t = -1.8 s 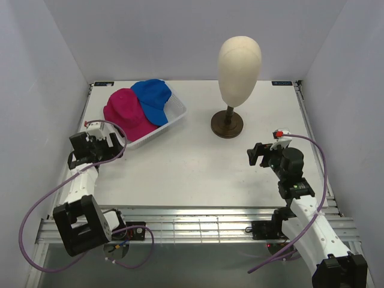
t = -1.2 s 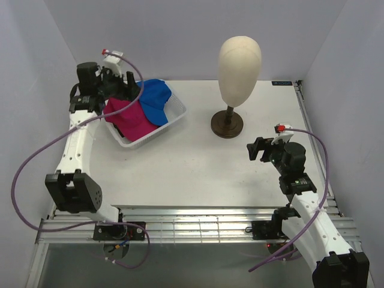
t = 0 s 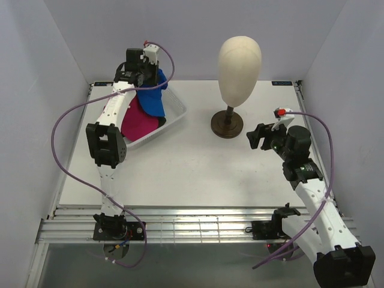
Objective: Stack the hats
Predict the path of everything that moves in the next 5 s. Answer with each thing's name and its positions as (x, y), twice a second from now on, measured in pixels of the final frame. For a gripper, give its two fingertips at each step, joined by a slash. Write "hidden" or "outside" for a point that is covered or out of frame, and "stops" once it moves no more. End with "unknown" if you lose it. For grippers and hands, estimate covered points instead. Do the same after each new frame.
blue cap: (152, 93) (155, 75) (158, 71) (160, 72) (159, 73) (159, 73) (161, 74) (165, 78) (154, 88) (165, 117) (172, 119)
robot's left gripper: (159, 79)/(159, 79) (158, 54)/(158, 54) (161, 50)/(161, 50) (162, 49)/(162, 49) (164, 51)/(164, 51) (163, 50)/(163, 50) (164, 51)/(164, 51) (159, 55)/(165, 55) (126, 51)/(149, 57) (142, 87)/(142, 87) (161, 131)/(162, 132)
robot's right gripper: (247, 133)/(263, 130) (212, 118)/(225, 105) (171, 118)/(186, 108) (165, 124)/(177, 110) (167, 103)/(172, 95) (166, 114)/(169, 106) (167, 98)/(171, 89) (169, 90)/(169, 90) (174, 85)/(174, 85) (184, 115)/(184, 115) (185, 113)/(185, 113)

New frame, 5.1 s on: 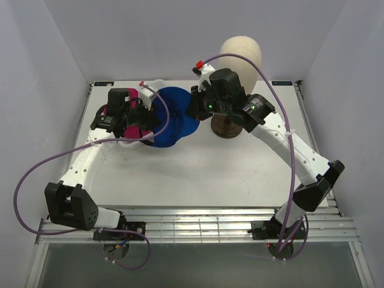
blue cap: (173, 116) (178, 128) (176, 104) (173, 105) (173, 99) (175, 84) (173, 58) (197, 13) (216, 18) (232, 37) (241, 51)
robot's left gripper: (159, 121)/(161, 123) (159, 110)/(166, 109) (156, 113)/(160, 113) (169, 101)/(169, 101) (175, 88)/(176, 88) (171, 94)/(176, 93) (164, 88)/(171, 91) (159, 89)/(167, 93) (162, 93)/(169, 96) (163, 93)/(170, 96) (164, 96)/(171, 99)
robot's right gripper: (185, 113)/(185, 113) (186, 129)/(186, 129) (191, 107)/(191, 107) (188, 103)/(188, 103) (183, 110)/(183, 110) (184, 103)/(184, 103) (188, 59)/(188, 59) (205, 17)/(205, 17) (236, 20)/(236, 20) (246, 41)/(246, 41) (246, 67)/(246, 67)

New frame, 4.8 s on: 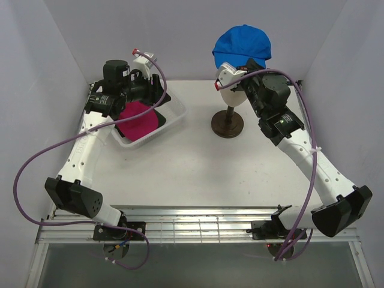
blue cap: (242, 48) (241, 55) (239, 62) stops
robot's left gripper: (163, 95)/(171, 98) (164, 97)/(171, 100) (164, 99)/(172, 102) (165, 101)/(173, 103) (164, 101)/(173, 104) (155, 101)/(167, 105) (122, 99)/(137, 100) (123, 102)/(138, 103) (126, 102)/(140, 104) stops
robot's right gripper: (248, 59)/(248, 59) (245, 74)/(245, 74) (243, 79)/(245, 78) (236, 94)/(247, 76) (232, 102)/(250, 81) (238, 111)/(259, 89) (241, 111)/(260, 92) (244, 97)/(252, 86) (253, 82)/(254, 81) (252, 75)/(252, 75) (250, 84)/(259, 74)

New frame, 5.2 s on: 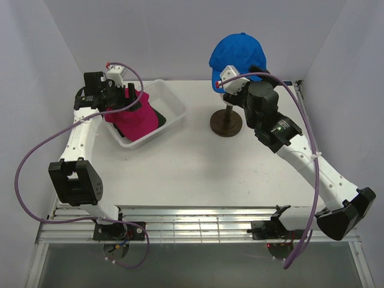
pink cap: (130, 114) (130, 114) (130, 114) (125, 104) (120, 95) (125, 75) (129, 67) (130, 69) (131, 73) (129, 83) (136, 101)
robot's left gripper: (127, 103)/(141, 105) (116, 101)/(132, 104) (110, 100)/(120, 101) (119, 104)/(119, 104) (118, 86)/(118, 86) (116, 55)/(116, 55) (118, 46)/(118, 46) (120, 47)/(120, 47) (123, 49)/(123, 49) (120, 57)/(124, 57) (85, 55)/(108, 56)
robot's right gripper: (247, 88)/(265, 71) (249, 92)/(267, 75) (251, 97)/(271, 80) (250, 99)/(270, 82) (244, 101)/(266, 81) (190, 116)/(201, 93) (159, 125)/(160, 116) (150, 108)/(151, 100) (143, 99)/(146, 91) (144, 97)/(144, 97) (144, 95)/(144, 95)

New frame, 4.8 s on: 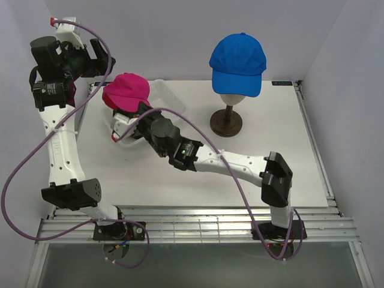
pink cap: (127, 93) (151, 112) (160, 56) (190, 46) (221, 37) (238, 37) (237, 49) (237, 56) (237, 57) (236, 59) (236, 61)
robot's left gripper: (93, 59)/(114, 59) (84, 57)/(100, 60) (96, 74)/(110, 76) (104, 77)/(116, 79) (107, 78)/(120, 80) (109, 79)/(121, 81) (110, 79)/(122, 81) (111, 80)/(122, 82) (112, 82)/(123, 84) (113, 82)/(125, 84) (115, 85)/(126, 86)
robot's right gripper: (140, 102)/(140, 102) (164, 108)/(164, 108) (173, 68)/(173, 68) (217, 20)/(217, 20) (239, 23)/(239, 23) (236, 50)/(236, 50) (237, 66)/(237, 66) (237, 74)/(237, 74) (235, 78)/(235, 77) (231, 84)/(231, 71) (214, 89)/(217, 70)

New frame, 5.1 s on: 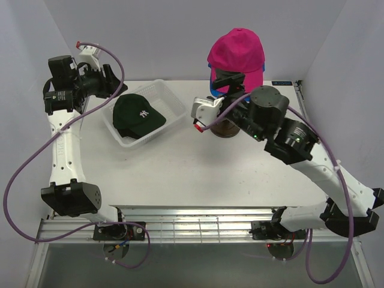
robot's left gripper: (118, 85)/(128, 87) (164, 92)/(170, 94) (195, 95)/(199, 99) (200, 94)/(205, 98) (206, 94)/(210, 99) (208, 93)/(212, 98) (209, 92)/(214, 97) (209, 92)/(214, 97) (209, 92)/(214, 97) (205, 93)/(211, 99) (198, 71)/(207, 80)
robot's right gripper: (208, 95)/(215, 70) (253, 77)/(271, 69) (276, 86)/(290, 87) (265, 85)/(272, 90) (265, 79)/(270, 84) (260, 79)/(264, 83) (259, 80)/(263, 84) (255, 83)/(257, 85) (258, 88)/(260, 89) (266, 66)/(275, 69) (254, 68)/(263, 72)

